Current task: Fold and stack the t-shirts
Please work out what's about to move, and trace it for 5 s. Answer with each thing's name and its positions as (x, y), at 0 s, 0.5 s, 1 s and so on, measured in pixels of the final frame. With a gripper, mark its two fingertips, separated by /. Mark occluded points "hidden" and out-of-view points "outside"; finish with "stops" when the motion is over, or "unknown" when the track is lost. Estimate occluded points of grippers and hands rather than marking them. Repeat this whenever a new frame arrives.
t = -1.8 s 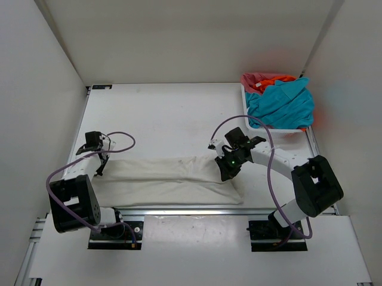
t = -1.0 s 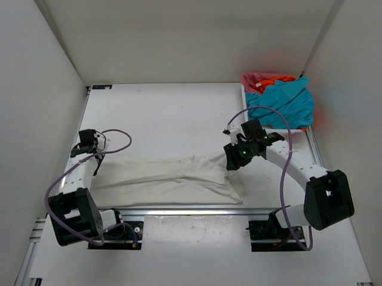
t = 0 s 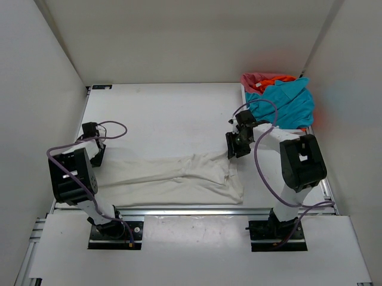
white t-shirt: (168, 180) (163, 169) (160, 160) (160, 160) (160, 160) (156, 153) (151, 143) (149, 141) stops
robot's left gripper: (81, 162)/(92, 165) (72, 171)/(83, 171) (74, 161)/(86, 162) (83, 167)/(95, 169) (81, 169)/(93, 171) (78, 173)/(89, 175) (80, 170)/(92, 171) (80, 165)/(92, 166) (81, 164)/(95, 163) (93, 169)/(107, 169) (86, 178)/(100, 176)
robot's right gripper: (229, 157)/(236, 157) (219, 131)/(219, 131) (212, 126)/(225, 123) (220, 137)/(233, 135) (223, 149)/(235, 151) (220, 138)/(220, 138) (194, 102)/(208, 100) (190, 92)/(205, 85) (193, 121)/(206, 108) (192, 179)/(196, 160) (146, 172)/(152, 158)

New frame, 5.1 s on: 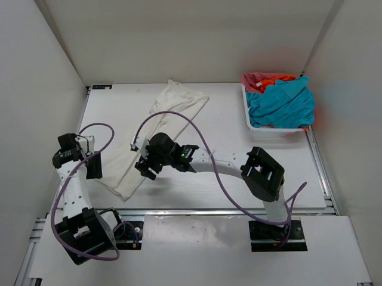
white t-shirt: (149, 141) (149, 141) (149, 142) (156, 146) (172, 145) (176, 146) stops
robot's left gripper: (86, 178)/(99, 176) (86, 179)/(99, 177) (86, 176)/(99, 175) (87, 175)/(100, 174) (105, 171)/(118, 176) (145, 163)/(151, 175) (157, 181)/(154, 196) (155, 191)/(145, 200) (158, 193)/(150, 197) (153, 198)/(153, 198) (157, 195)/(157, 195)
robot's right gripper: (142, 173)/(148, 159) (134, 184)/(140, 170) (136, 182)/(138, 178) (150, 185)/(150, 185) (188, 179)/(188, 179) (201, 188)/(204, 184) (202, 190)/(206, 186) (201, 196)/(205, 192) (201, 198)/(205, 193) (202, 200)/(205, 195) (199, 203)/(199, 195)

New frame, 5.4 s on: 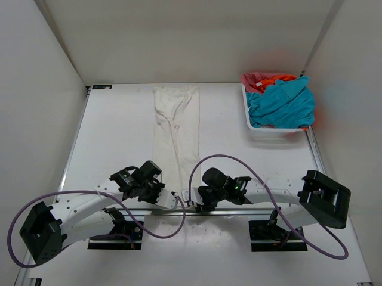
white t-shirt: (176, 147) (176, 147) (176, 146) (176, 141) (176, 135) (176, 130) (176, 128) stops
robot's left gripper: (156, 196)/(156, 196) (155, 197)/(155, 197) (155, 197)/(155, 197) (155, 197)/(155, 197) (153, 170)/(153, 170) (157, 147)/(157, 147) (154, 139)/(154, 139) (156, 135)/(156, 135) (157, 136)/(157, 136) (139, 114)/(150, 120) (157, 147)/(162, 161)
robot's right gripper: (197, 209)/(195, 200) (198, 211)/(195, 203) (201, 213)/(197, 205) (197, 207)/(197, 207) (194, 175)/(194, 175) (195, 140)/(195, 140) (192, 129)/(192, 129) (194, 129)/(194, 129) (196, 127)/(197, 126) (201, 126)/(204, 124) (197, 144)/(200, 139)

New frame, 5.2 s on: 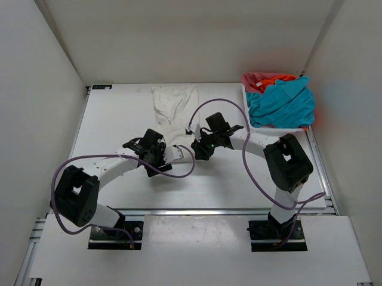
white t-shirt: (177, 125) (177, 125) (177, 125) (177, 125) (176, 128) (174, 131) (178, 140) (186, 143) (189, 137) (188, 134) (185, 132)
robot's left gripper: (154, 159)/(158, 172) (155, 156)/(159, 170) (157, 154)/(160, 165) (159, 160)/(159, 160) (157, 165)/(157, 165) (158, 168)/(158, 168) (158, 171)/(158, 171) (165, 158)/(165, 158) (167, 140)/(167, 140) (164, 130)/(164, 130) (146, 122)/(158, 124)
robot's right gripper: (196, 158)/(198, 151) (196, 162)/(198, 153) (197, 160)/(199, 154) (198, 155)/(198, 155) (197, 159)/(197, 159) (200, 150)/(200, 150) (202, 152)/(202, 152) (205, 138)/(205, 138) (203, 119)/(203, 119) (197, 109)/(197, 109) (195, 99)/(201, 95)

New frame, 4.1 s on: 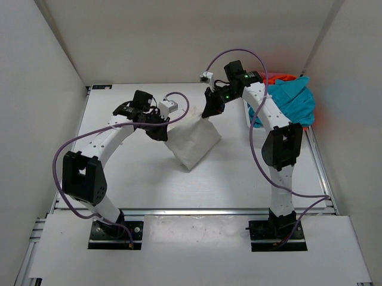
white t-shirt: (190, 136) (187, 134) (185, 132) (184, 132) (184, 132) (184, 132) (184, 132) (188, 138) (190, 144) stops
robot's left gripper: (167, 139)/(167, 139) (163, 128)/(163, 128) (144, 119)/(157, 122) (149, 133)/(161, 137) (159, 146)/(171, 152) (157, 142)/(169, 149) (157, 142)/(169, 149) (154, 139)/(166, 147) (147, 136)/(160, 143) (159, 123)/(171, 127) (163, 131)/(172, 132)
robot's right gripper: (202, 116)/(202, 116) (196, 107)/(196, 107) (197, 96)/(202, 92) (206, 110)/(210, 107) (217, 153)/(222, 146) (209, 131)/(217, 129) (210, 130)/(219, 129) (210, 140)/(210, 140) (209, 161)/(213, 158) (203, 121)/(210, 118) (204, 126)/(210, 124)

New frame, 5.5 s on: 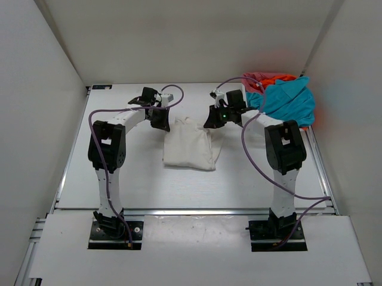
white t-shirt: (191, 144) (197, 141) (200, 140) (202, 140) (203, 140) (201, 140) (201, 140) (201, 140) (201, 140) (200, 138) (175, 124)
robot's left gripper: (170, 130)/(170, 130) (184, 114)/(184, 114) (189, 113)/(189, 113) (181, 110)/(189, 114) (176, 132)/(188, 136) (167, 147)/(179, 151) (162, 149)/(175, 153) (171, 126)/(184, 130) (175, 141)/(186, 143) (184, 144)/(184, 144) (150, 123)/(150, 123)
robot's right gripper: (205, 126)/(205, 126) (221, 124)/(221, 124) (227, 125)/(227, 125) (231, 119)/(234, 119) (226, 136)/(228, 136) (225, 141)/(226, 141) (222, 138)/(224, 138) (225, 131)/(226, 131) (228, 133)/(230, 133) (231, 130)/(232, 130) (228, 130)/(229, 130)

